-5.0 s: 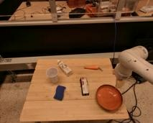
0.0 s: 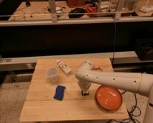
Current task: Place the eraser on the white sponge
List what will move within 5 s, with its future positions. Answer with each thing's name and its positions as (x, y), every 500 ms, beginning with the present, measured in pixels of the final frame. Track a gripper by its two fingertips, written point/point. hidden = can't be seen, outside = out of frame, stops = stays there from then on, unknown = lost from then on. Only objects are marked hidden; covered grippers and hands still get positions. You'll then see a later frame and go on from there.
robot's right gripper: (85, 91)/(81, 88) (83, 94)/(77, 89) (81, 96)/(75, 91) (74, 94)/(73, 94) (66, 94)/(65, 94) (64, 94)/(62, 94) stops

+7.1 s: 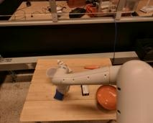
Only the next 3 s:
robot's right gripper: (66, 94)/(60, 92) (79, 95)/(64, 90) (89, 95)/(73, 89) (98, 94)/(82, 89) (94, 86)/(78, 84) (90, 82)/(75, 83) (91, 84)/(76, 84)

